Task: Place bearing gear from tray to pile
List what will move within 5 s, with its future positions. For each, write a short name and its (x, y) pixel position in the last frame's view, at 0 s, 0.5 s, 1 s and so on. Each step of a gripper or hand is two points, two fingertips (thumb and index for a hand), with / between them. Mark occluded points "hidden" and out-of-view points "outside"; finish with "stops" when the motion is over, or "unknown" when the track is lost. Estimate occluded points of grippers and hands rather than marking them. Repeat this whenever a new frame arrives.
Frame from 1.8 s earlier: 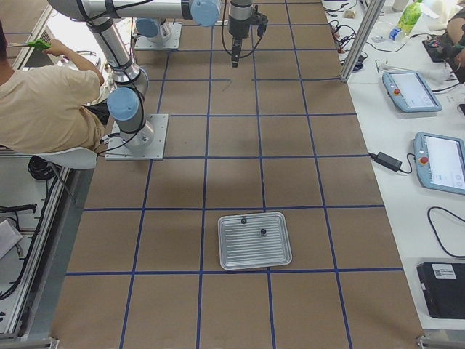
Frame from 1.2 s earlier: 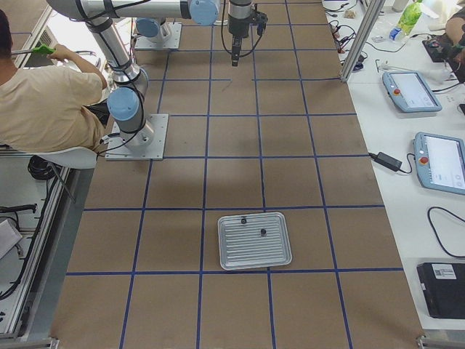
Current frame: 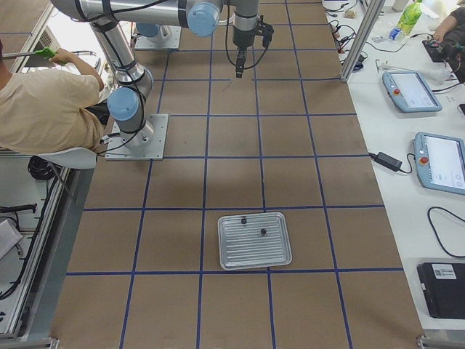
human hand on the left: (49, 58)/(46, 52) (46, 53)/(42, 47) (41, 44)/(39, 41) (36, 34)/(36, 35) (32, 25)/(33, 31) outside outside (4, 28)/(9, 36) outside outside outside
robot's right gripper: (241, 62)/(239, 77) (246, 94)/(245, 112) (252, 145)/(255, 165) (253, 181)/(260, 203) (256, 204)/(267, 224) (257, 213)/(267, 233) (260, 220)/(270, 239) (260, 223)/(268, 238) (260, 224)/(267, 238) (262, 229)/(264, 234) (261, 226)/(264, 232)

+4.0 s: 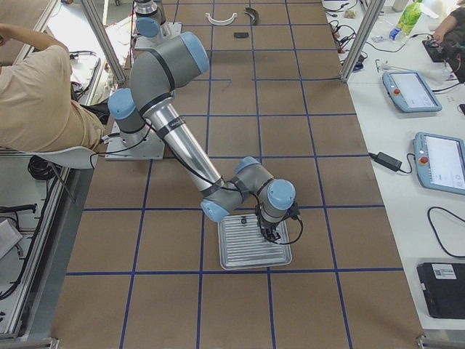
small black bearing gear: hidden hidden hidden hidden hidden hidden (265, 94) (252, 77) (244, 73) (238, 69) (238, 69)
human hand on the left: outside outside outside (39, 38)/(42, 44) (34, 32)/(37, 38) (28, 26)/(33, 31) (26, 23)/(30, 26) (33, 31)/(34, 25) (33, 37)/(35, 31) (34, 41)/(37, 35) (36, 41)/(39, 36)
robot's left gripper: outside outside outside outside outside outside outside outside outside outside/(253, 1) (249, 6)/(248, 15)
robot's right gripper: (260, 224)/(267, 238) (262, 228)/(265, 235) (261, 226)/(264, 232) (262, 206)/(265, 212) (272, 168)/(273, 173) (274, 125)/(275, 130) (265, 89)/(265, 93) (253, 73)/(252, 76) (241, 68)/(240, 71) (239, 65)/(237, 70) (250, 60)/(248, 73)

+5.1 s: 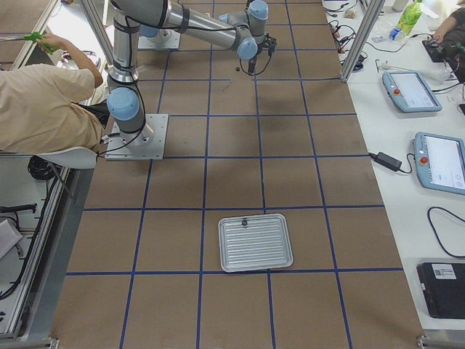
small black bearing gear: (238, 69) hidden hidden hidden hidden (238, 68) (238, 50) (238, 33) (237, 21) (233, 24) (231, 26)
human hand on the left: (36, 41)/(39, 36) (40, 35)/(44, 34) (44, 29)/(49, 32) (47, 25)/(53, 30) (51, 23)/(56, 29) (54, 21)/(59, 27) outside outside outside outside outside
robot's left gripper: (248, 9)/(248, 18) (245, 34)/(247, 45) (239, 56)/(241, 66) (238, 63)/(240, 73) (238, 65)/(239, 73) (239, 67)/(239, 71) (245, 53)/(245, 56) (245, 28)/(245, 31) (235, 21)/(234, 24) (230, 25)/(230, 28) (231, 27)/(231, 30)
robot's right gripper: (252, 62)/(250, 75) (260, 81)/(260, 96) (255, 109)/(262, 125) (251, 138)/(265, 154) (245, 168)/(263, 183) (243, 196)/(263, 208) (242, 216)/(263, 227) (242, 218)/(259, 227) (244, 220)/(254, 225) (241, 218)/(251, 224) (241, 221)/(247, 224)

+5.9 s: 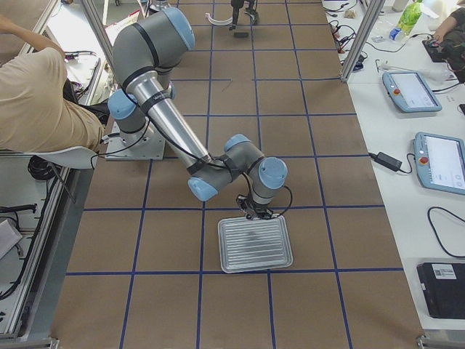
small black bearing gear: (248, 216) (257, 180) (265, 143) (274, 107) (261, 89) (251, 77) (245, 73) (241, 71) stops
human hand on the left: outside outside outside outside outside outside outside (4, 39)/(7, 32) (9, 40)/(12, 33) (18, 42)/(21, 36) (26, 44)/(29, 38)
robot's left gripper: (234, 22)/(233, 30) (239, 13)/(238, 22) (241, 2)/(241, 10) outside/(242, 5) outside/(236, 1) outside outside outside outside/(243, 0) (246, 13)/(246, 23) (243, 48)/(243, 59)
robot's right gripper: (246, 216)/(251, 219) (268, 180)/(273, 183) (276, 142)/(281, 145) (273, 105)/(277, 108) (260, 85)/(263, 88) (249, 75)/(252, 78) (242, 67)/(245, 70) (240, 64)/(243, 68) (248, 65)/(256, 77) (255, 73)/(259, 89) (244, 69)/(246, 84)

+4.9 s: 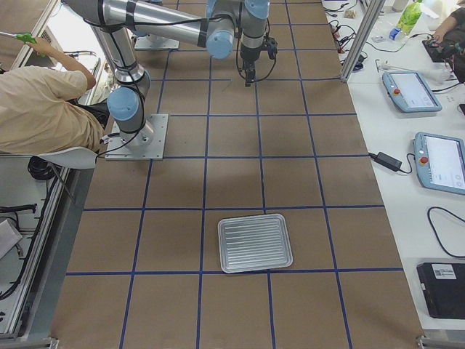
human hand on the left: (26, 44)/(29, 38) (26, 44)/(30, 38) (25, 44)/(29, 38) (23, 43)/(27, 37) (36, 49)/(40, 43) (49, 55)/(53, 49) (74, 61)/(79, 55) (96, 64)/(102, 60) outside outside outside
robot's left gripper: (243, 46)/(244, 57) (241, 62)/(241, 73) (241, 63)/(241, 74) (240, 64)/(240, 75) (240, 69)/(240, 73) (246, 62)/(246, 65) (247, 42)/(247, 44) (241, 26)/(241, 29) (238, 26)/(238, 28) (238, 27)/(237, 29) (239, 20)/(238, 28)
robot's right gripper: (245, 70)/(247, 85) (239, 61)/(237, 76) (237, 58)/(234, 73) (237, 56)/(234, 70) stops

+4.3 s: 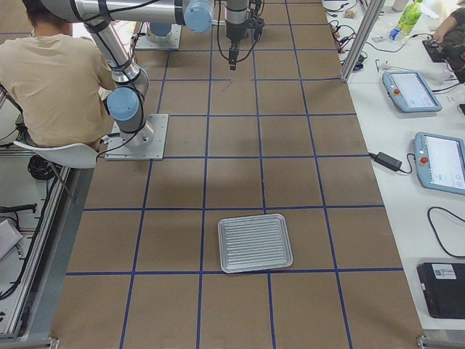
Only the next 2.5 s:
robot's left gripper: (238, 27)/(238, 29) (238, 24)/(237, 30) (240, 11)/(239, 19) outside outside outside

